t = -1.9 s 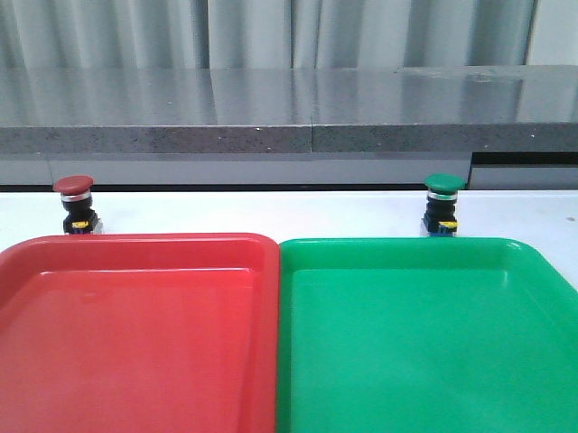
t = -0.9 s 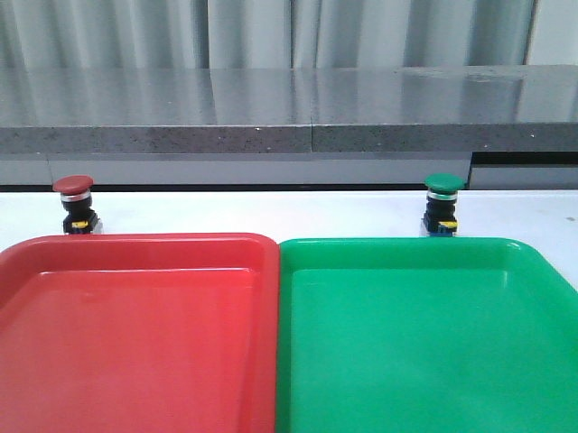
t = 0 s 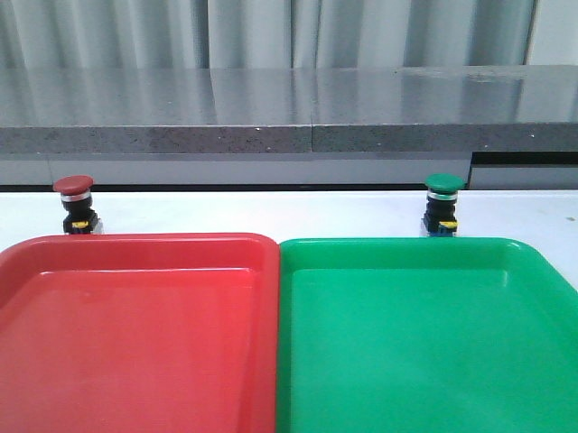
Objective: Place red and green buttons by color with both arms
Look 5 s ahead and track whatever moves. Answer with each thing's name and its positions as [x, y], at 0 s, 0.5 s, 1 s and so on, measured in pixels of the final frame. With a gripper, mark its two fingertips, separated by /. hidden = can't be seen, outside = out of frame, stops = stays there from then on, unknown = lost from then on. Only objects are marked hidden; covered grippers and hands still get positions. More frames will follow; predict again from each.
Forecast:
red push button: [79, 208] [79, 208] [79, 208] [79, 208] [79, 208] [79, 208] [73, 195] [68, 182] [62, 169] [75, 217] [79, 241]
robot's left gripper: outside outside outside/[3, 87] [35, 143]/[99, 140] [60, 200]/[120, 198] [71, 201]/[120, 200] [81, 200]/[109, 199] [51, 121]/[82, 118] [58, 156]/[93, 152] [72, 202]/[106, 198] [78, 228]/[112, 225]

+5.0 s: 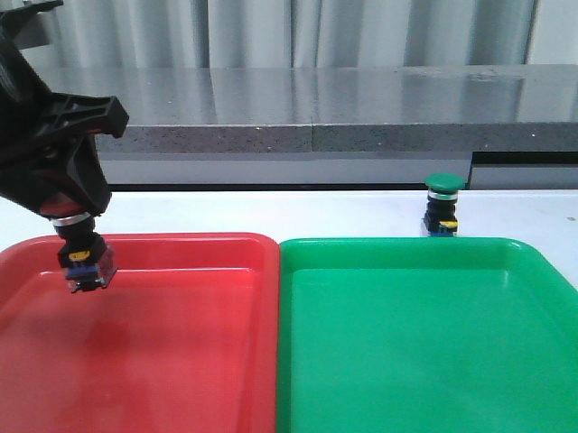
red push button: [79, 241] [84, 268] [88, 272] stops
robot's left gripper: [78, 228]/[112, 225] [83, 254]/[117, 252] [71, 255]/[132, 250] [49, 175]/[111, 164] outside outside outside stops

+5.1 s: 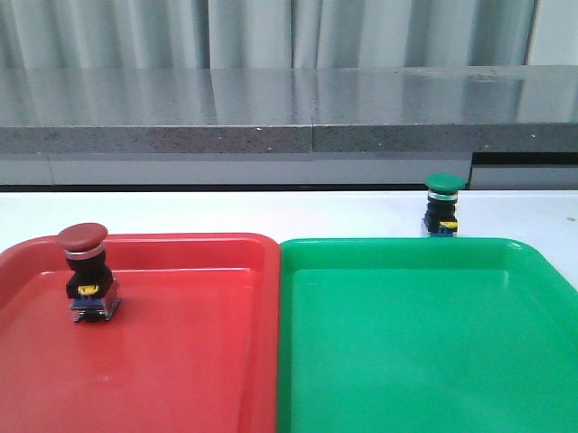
robot's right gripper: outside outside outside outside outside outside outside outside [467, 51]/[537, 61] [422, 140]/[483, 145] [411, 189]/[469, 192]

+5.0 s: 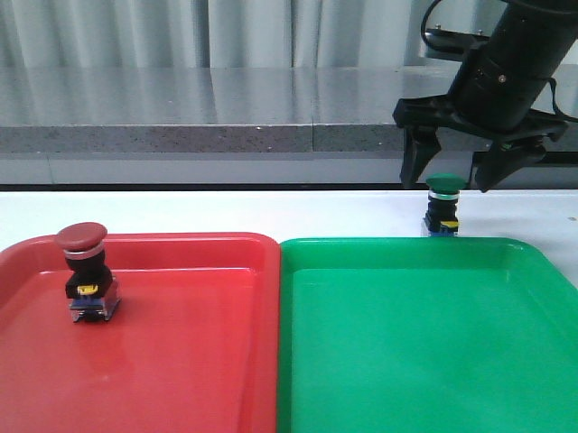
green push button: [443, 209] [445, 210] [444, 172] [442, 140] [434, 219] [434, 255] stops
robot's right gripper: [411, 189]/[469, 192] [422, 203]/[453, 204] [422, 161]/[453, 163] [410, 131]/[445, 133] [405, 206]/[441, 208] [403, 244]/[439, 245] [398, 255]/[445, 256] [393, 221]/[443, 223] [436, 69]/[490, 70] outside outside

